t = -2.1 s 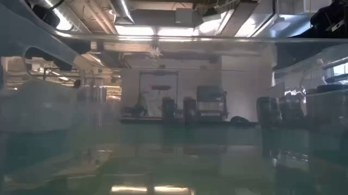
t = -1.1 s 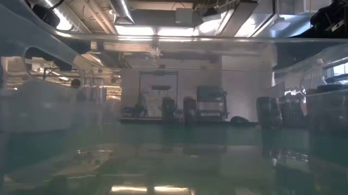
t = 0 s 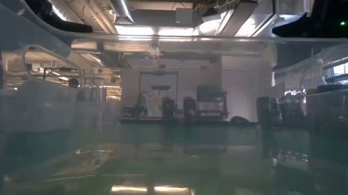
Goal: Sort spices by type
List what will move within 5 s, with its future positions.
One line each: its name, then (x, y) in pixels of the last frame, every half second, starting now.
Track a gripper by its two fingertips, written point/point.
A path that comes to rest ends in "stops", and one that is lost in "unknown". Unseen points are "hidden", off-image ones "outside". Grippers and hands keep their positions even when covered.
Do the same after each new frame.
dark spice jar with tan lid: (190, 111) (190, 111) (190, 111) (190, 111) (190, 111) (190, 111) (190, 111) (190, 111) (190, 111) (178, 103) (163, 93)
robot's left gripper: (92, 29)/(92, 28) (93, 30)/(92, 30) (93, 31)/(93, 31) (93, 30)/(92, 30) (90, 19)/(90, 19) (90, 19)/(90, 19) stops
robot's right gripper: (272, 31)/(272, 32) (250, 33)/(250, 33) (217, 49)/(218, 49) (198, 61)/(198, 61) (193, 77)/(194, 77) (190, 82)/(196, 81) (187, 94)/(192, 94) (187, 100)/(192, 100) (187, 102)/(190, 102) (186, 85)/(189, 85) (163, 75)/(165, 76)

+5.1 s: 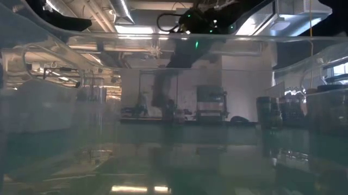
dark spice jar with tan lid: (160, 91) (157, 106) (157, 108) (157, 108) (157, 108) (157, 108) (157, 108) (157, 108) (157, 108) (157, 108) (156, 105)
robot's left gripper: (91, 22)/(91, 22) (91, 23)/(91, 22) (91, 19)/(90, 18) (95, 25)/(94, 17) (125, 29)/(128, 22) (147, 51)/(154, 47) (150, 51)/(157, 46) (155, 61)/(164, 56) (157, 81)/(166, 80) (154, 97)/(165, 96) (156, 97)/(162, 97)
robot's right gripper: (160, 79)/(161, 79) (154, 96)/(156, 96) (155, 90)/(158, 91) (193, 57)/(193, 61) (206, 62)/(207, 66) (206, 64)/(208, 67) (206, 64)/(208, 67) (206, 63)/(207, 66) (204, 70)/(206, 73) stops

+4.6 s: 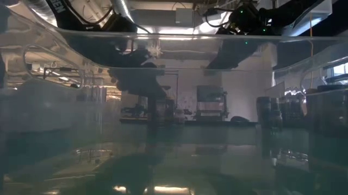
dark spice jar with tan lid: (157, 108) (156, 104) (139, 89) (111, 74) (93, 94) (85, 107) (82, 110) stops
robot's left gripper: (155, 97)/(165, 97) (156, 97)/(162, 96) (144, 67)/(151, 66) (109, 62)/(118, 64) (88, 79)/(99, 82) (78, 88)/(90, 92) (78, 88)/(92, 91) (86, 80)/(99, 84) (123, 71)/(131, 66) (143, 73)/(152, 68) (162, 82)/(172, 80)

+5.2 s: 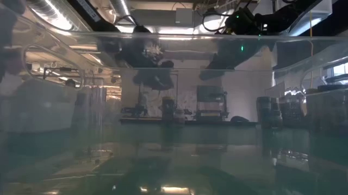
dark spice jar with tan lid: (169, 110) (169, 110) (169, 110) (168, 108) (157, 99) (130, 85) (112, 88) (108, 99) (108, 106) stops
robot's left gripper: (164, 89)/(173, 87) (163, 93)/(173, 92) (164, 103)/(174, 103) (166, 105)/(172, 105) (162, 80)/(168, 80) (133, 64)/(139, 65) (107, 85)/(114, 86) (105, 94)/(112, 95) (106, 93)/(114, 94) (106, 96)/(116, 98) (111, 75)/(121, 76)

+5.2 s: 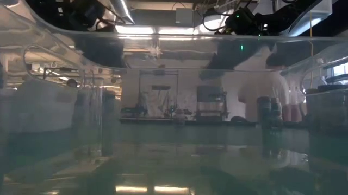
dark spice jar: (264, 111) (264, 111) (264, 111) (264, 111) (264, 111) (264, 111) (264, 111) (264, 111) (258, 111) stops
robot's left gripper: (117, 71)/(126, 71) (127, 63)/(136, 61) (129, 71)/(139, 71) stops
robot's right gripper: (200, 77)/(202, 79) (219, 69)/(227, 66) (251, 82)/(258, 79) (264, 87)/(264, 87) (266, 95)/(266, 95) (264, 94)/(264, 94) (263, 93)/(263, 93) (263, 95)/(263, 95) (256, 96)/(256, 96) (249, 93)/(249, 93) (247, 85)/(253, 85)

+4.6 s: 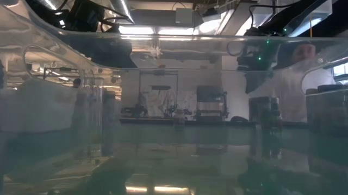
dark spice jar: (256, 111) (256, 111) (255, 111) (247, 110) (221, 104) (192, 106) (178, 107) (176, 107) (177, 107) (178, 107) (169, 95)
robot's left gripper: (130, 70)/(139, 71) (130, 70)/(139, 71) (130, 70)/(139, 71) (130, 70)/(139, 71) (130, 74)/(138, 75) (137, 77)/(143, 75) (143, 81)/(149, 80) (161, 73)/(164, 69) (177, 88)/(181, 87) (184, 96)/(186, 96) (175, 79)/(178, 78)
robot's right gripper: (248, 92)/(248, 92) (248, 88)/(256, 88) (251, 101)/(261, 99) (249, 103)/(256, 103) (219, 91)/(222, 94) (196, 98)/(196, 98) (188, 95)/(190, 96) (197, 76)/(197, 80) (210, 83)/(208, 87) (208, 86)/(208, 90) (206, 88)/(210, 89)

